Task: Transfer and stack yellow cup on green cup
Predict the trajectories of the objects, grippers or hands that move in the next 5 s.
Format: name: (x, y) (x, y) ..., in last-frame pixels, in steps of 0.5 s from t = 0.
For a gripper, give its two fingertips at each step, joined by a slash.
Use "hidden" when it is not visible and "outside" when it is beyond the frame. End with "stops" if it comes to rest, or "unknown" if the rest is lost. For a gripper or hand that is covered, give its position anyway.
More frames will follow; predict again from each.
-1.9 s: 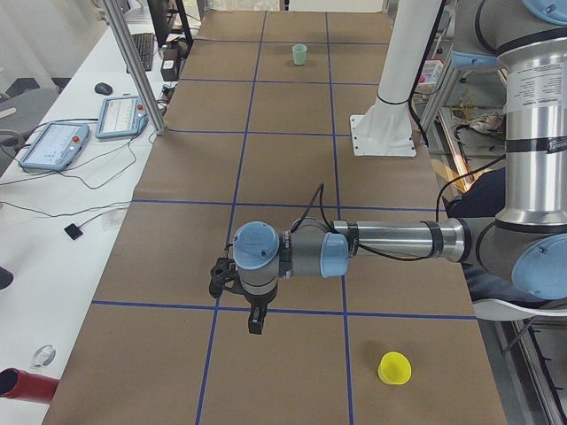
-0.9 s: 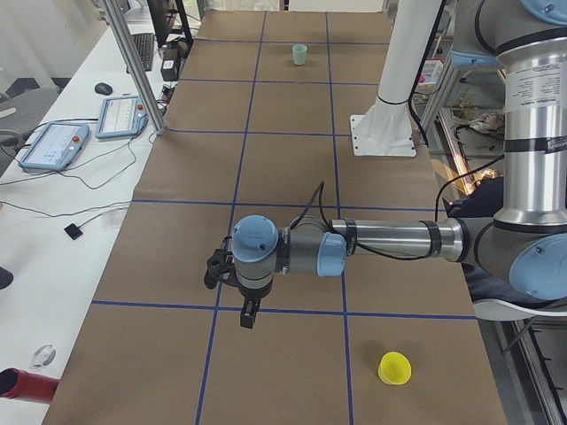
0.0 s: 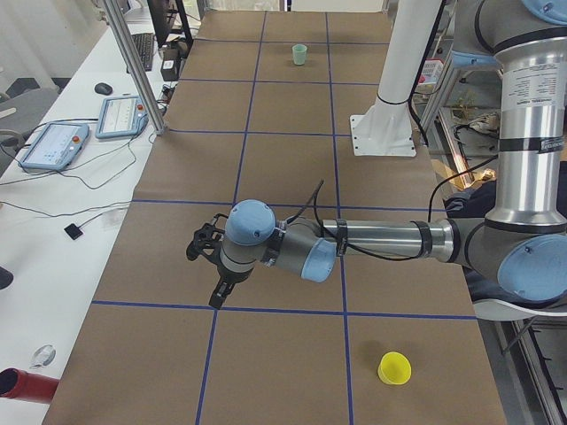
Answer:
robot's left gripper: (219, 301)/(236, 272) (219, 298)/(232, 267) (226, 306)/(224, 272) (239, 328)/(221, 296) (282, 368)/(248, 342) (330, 400)/(286, 390) (367, 391)/(324, 399) (365, 355)/(333, 376) (364, 344)/(342, 370) (378, 336)/(364, 364) (378, 330)/(365, 357)

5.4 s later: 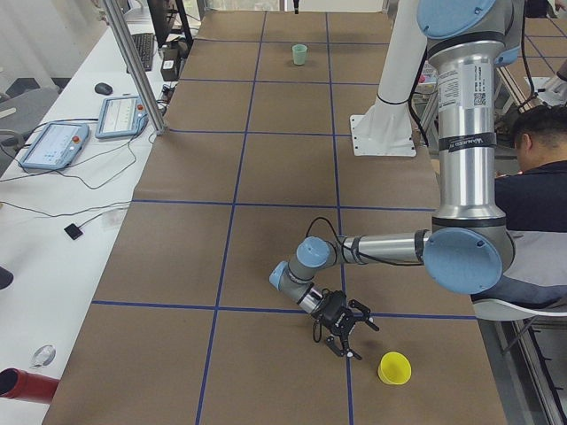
yellow cup: (394, 368) (394, 368) (394, 368) (396, 369) (398, 370) (403, 373) (408, 376) (400, 387) (377, 405) (344, 416) (297, 405)
robot's left gripper: (378, 332)/(362, 358) (387, 343)/(370, 371) (395, 355)/(380, 384) (402, 355)/(390, 386) (411, 361)/(401, 392) (414, 364)/(405, 396) (417, 369)/(409, 392) (428, 381)/(416, 405) (410, 416)/outside outside outside
robot's right gripper: (298, 15)/(298, 8) (297, 15)/(297, 7) (297, 15)/(296, 8) (297, 15)/(296, 8) (297, 15)/(296, 8) (297, 15)/(296, 8) (297, 16)/(297, 8) (297, 17)/(297, 9) (297, 17)/(297, 9) (292, 15)/(291, 8) (287, 14)/(285, 7)

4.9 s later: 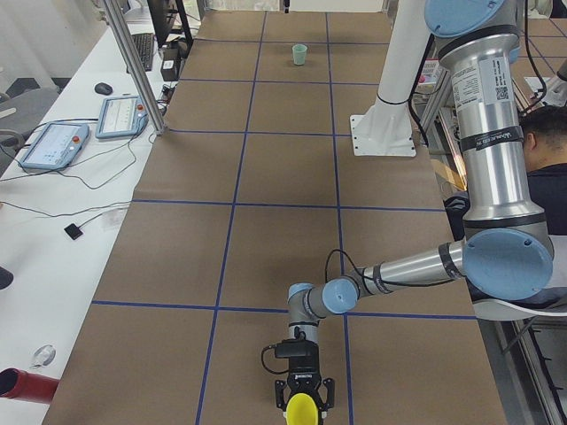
yellow cup: (302, 411) (280, 386) (257, 362) (236, 336) (235, 295) (235, 253) (235, 212) (244, 182) (253, 151) (260, 127) (265, 113)
robot's left gripper: outside (277, 422)/(253, 412) (250, 403)/(235, 384) (232, 360)/(228, 338) (228, 304)/(235, 284) (225, 258)/(238, 241) (225, 219)/(242, 209) (239, 177)/(258, 174) (251, 143)/(269, 144) (252, 127)/(270, 127) (258, 112)/(275, 111)
robot's right gripper: (288, 15)/(286, 7) (286, 14)/(285, 7) (287, 14)/(285, 7) (287, 14)/(285, 7) (287, 14)/(285, 7) (287, 15)/(286, 7) (287, 15)/(285, 8) (286, 14)/(284, 8) (280, 13)/(278, 6) (275, 10)/(272, 5) (263, 16)/(263, 13)

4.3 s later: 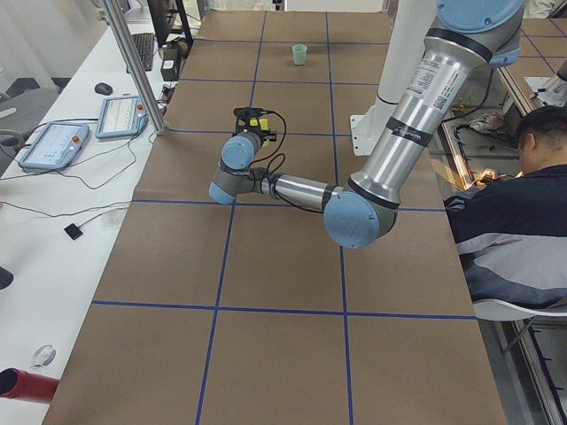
yellow cup: (259, 131) (264, 118) (268, 104) (274, 100) (281, 98) (283, 97) stops
robot's left gripper: (252, 132)/(270, 132) (256, 116)/(273, 116) (263, 104)/(279, 104) (271, 99)/(287, 100) (274, 95)/(289, 97) (276, 95)/(292, 96) stops
robot's right gripper: (278, 12)/(275, 5) (266, 12)/(265, 8) (259, 28)/(260, 26) (264, 42)/(265, 42) (270, 64)/(273, 63) (275, 80)/(278, 77) (277, 88)/(280, 83) (279, 87)/(282, 82) (283, 89)/(284, 83) (287, 94)/(287, 87) (288, 96)/(288, 89)

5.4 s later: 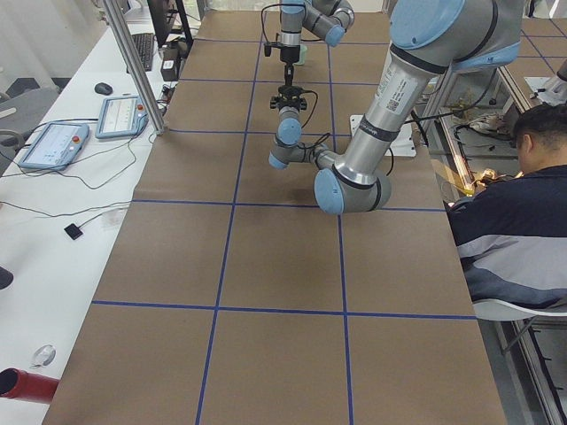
yellow cup: (289, 97) (286, 95) (281, 90) (263, 72) (251, 55) (244, 39) (246, 35) (251, 31) (259, 28) (269, 25) (281, 25)
robot's left gripper: (281, 96)/(296, 97) (279, 97)/(299, 98) (276, 96)/(297, 97) (270, 97)/(291, 97) (258, 99)/(278, 98) (222, 112)/(243, 110) (192, 145)/(214, 141) (172, 207)/(194, 194) (178, 273)/(195, 250) (213, 323)/(226, 296) (251, 325)/(260, 295)
robot's right gripper: (288, 96)/(288, 93) (286, 94)/(286, 93) (282, 89)/(282, 89) (266, 72)/(266, 72) (251, 47)/(251, 47) (247, 37)/(247, 37) (248, 33)/(248, 32) (253, 28)/(253, 28) (262, 25)/(262, 25) (269, 23)/(269, 23) (277, 21)/(277, 20)

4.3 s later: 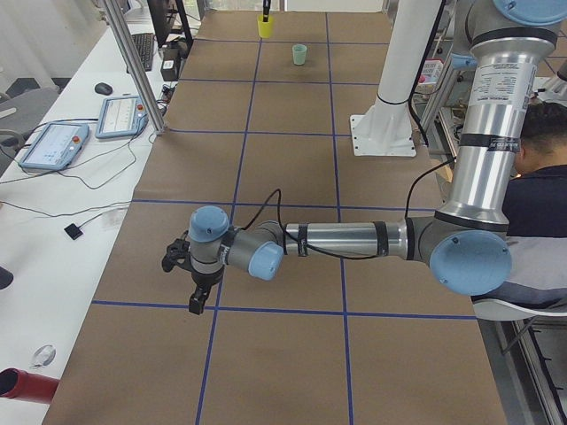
yellow cup: (265, 26) (277, 25) (289, 25) (300, 24) (301, 29) (301, 34) (300, 39) (300, 48) stops
robot's left gripper: (200, 310)/(214, 284) (238, 331)/(249, 302) (271, 309)/(279, 279) (274, 300)/(282, 271) stops
robot's right gripper: (266, 24)/(266, 23) (274, 22)/(274, 21) (285, 20)/(285, 20) (301, 22)/(301, 22) (302, 27)/(302, 26) (301, 33)/(301, 33) (300, 36)/(300, 36) (300, 37)/(300, 36) (300, 38)/(299, 34) (297, 37)/(295, 31) (290, 27)/(289, 19)

